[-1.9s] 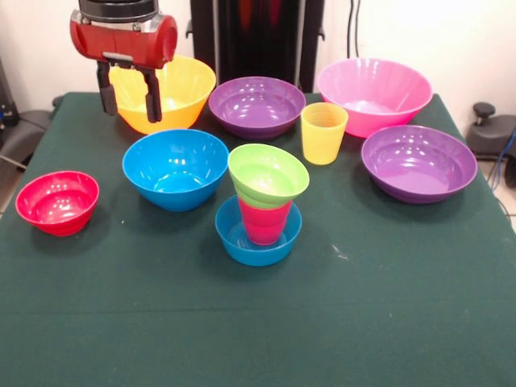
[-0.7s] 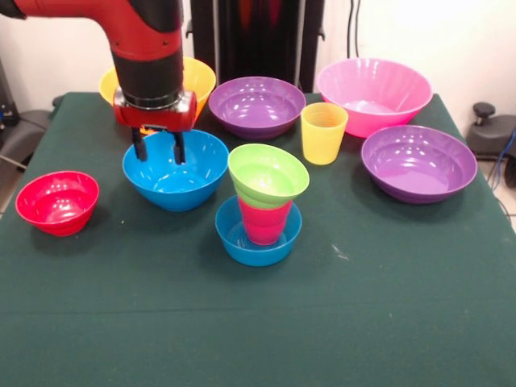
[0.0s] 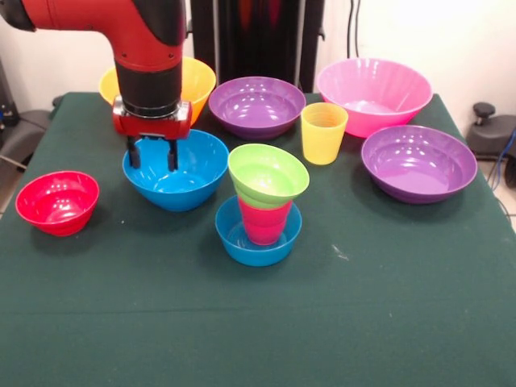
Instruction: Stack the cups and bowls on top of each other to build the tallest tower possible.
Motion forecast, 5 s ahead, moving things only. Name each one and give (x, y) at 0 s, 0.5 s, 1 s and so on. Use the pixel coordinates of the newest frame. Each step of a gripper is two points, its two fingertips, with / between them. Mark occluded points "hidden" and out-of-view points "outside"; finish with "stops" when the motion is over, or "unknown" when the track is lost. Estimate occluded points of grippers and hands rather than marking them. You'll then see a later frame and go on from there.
large blue bowl: (176, 169) (176, 169) (176, 169) (176, 169) (176, 169) (176, 169) (175, 169) (174, 169) (166, 169) (156, 168) (151, 168)
gripper: (172, 170)/(145, 168) (182, 173)/(155, 172) (181, 173)/(155, 172) (172, 169)/(145, 167) (162, 163)/(135, 160) (164, 164)/(137, 161) (170, 168)/(144, 166) (171, 169)/(145, 167) (161, 167)/(135, 165) (149, 167)/(122, 164) (145, 163)/(119, 160)

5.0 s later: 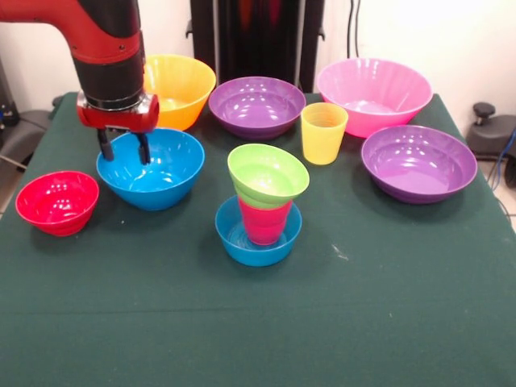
gripper: (145, 163)/(119, 160) (164, 154)/(138, 152) (160, 151)/(133, 149) (150, 149)/(122, 146) (132, 144)/(104, 141) (118, 139)/(89, 135) (130, 151)/(102, 148) (140, 174)/(114, 171) (150, 187)/(124, 185) (135, 183)/(109, 180) (94, 164)/(66, 159)

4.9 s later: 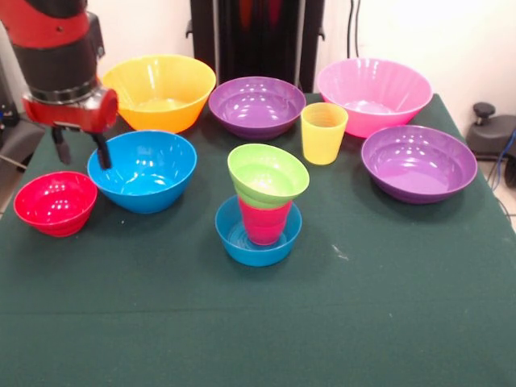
large blue bowl: (142, 171) (142, 171) (142, 171) (142, 171) (142, 171) (142, 171) (149, 173) (156, 172) (157, 163) (160, 131) (182, 104)
gripper: (101, 167)/(73, 162) (86, 155)/(57, 150) (103, 149)/(76, 145) (112, 147)/(86, 144) (112, 155)/(88, 152) (116, 170)/(94, 167) (139, 175)/(117, 174) (133, 174)/(132, 174) (126, 168)/(126, 168) (122, 127)/(122, 127) (133, 102)/(133, 102)

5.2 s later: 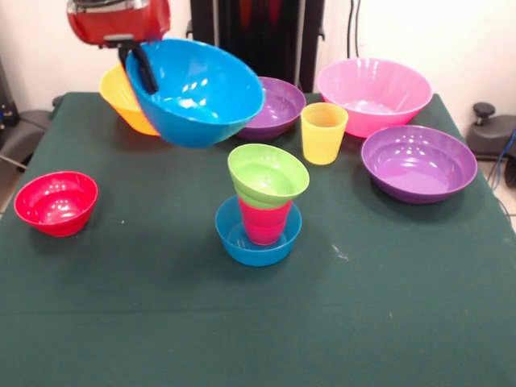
large blue bowl: (194, 93) (245, 75) (309, 87) (329, 107) (306, 115) (283, 125) (285, 145) (287, 151) (288, 150) (290, 153) (296, 155)
small green bowl: (268, 176) (268, 176) (268, 176) (268, 176) (268, 176) (268, 176) (268, 178) (272, 180) (272, 179) (274, 180) (279, 182)
gripper: (156, 91)/(156, 91) (203, 76)/(203, 76) (259, 93)/(259, 93) (269, 110)/(269, 110) (248, 116)/(248, 116) (232, 126)/(232, 126) (234, 145)/(234, 145) (235, 147)/(235, 147) (237, 147)/(237, 147) (240, 152)/(240, 152) (247, 156)/(247, 156)

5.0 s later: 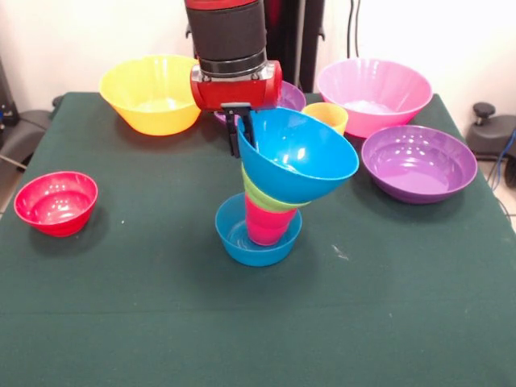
large blue bowl: (297, 155) (302, 156) (307, 159) (307, 160) (304, 160) (296, 159) (280, 151) (271, 146) (283, 144) (300, 143) (301, 142)
small green bowl: (280, 182) (285, 184) (290, 187) (292, 188) (289, 189) (282, 187) (267, 179) (259, 176) (271, 174) (288, 174) (290, 175)
pink cup: (270, 218) (273, 218) (275, 218) (276, 219) (274, 219) (271, 219) (264, 218) (257, 215) (264, 214) (272, 212) (272, 212)
gripper: (248, 156)/(248, 156) (254, 160)/(254, 160) (260, 164)/(260, 164) (258, 165)/(258, 165) (255, 164)/(255, 164) (246, 163)/(246, 163) (229, 150)/(229, 150) (230, 145)/(230, 145) (243, 147)/(243, 147) (259, 151)/(259, 151) (255, 151)/(255, 151)

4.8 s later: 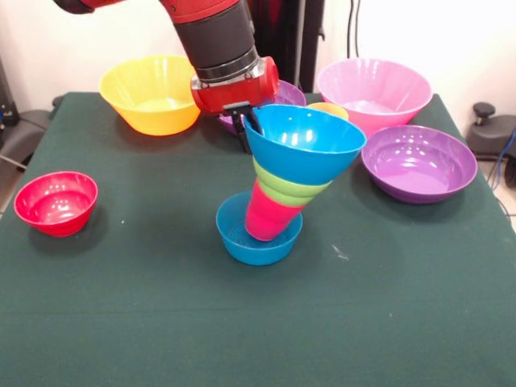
large blue bowl: (304, 143) (297, 140) (284, 142) (276, 142) (267, 145) stops
small green bowl: (292, 176) (287, 173) (272, 175) (264, 175) (259, 178) stops
pink cup: (273, 212) (271, 212) (263, 215) (260, 216) (258, 218) stops
gripper: (259, 151)/(259, 151) (251, 150)/(251, 150) (239, 147)/(239, 147) (231, 146)/(231, 146) (237, 147)/(227, 148) (245, 149)/(217, 152) (249, 150)/(221, 153) (252, 127)/(222, 131) (235, 95)/(203, 97) (235, 92)/(202, 94) (244, 60)/(211, 62)

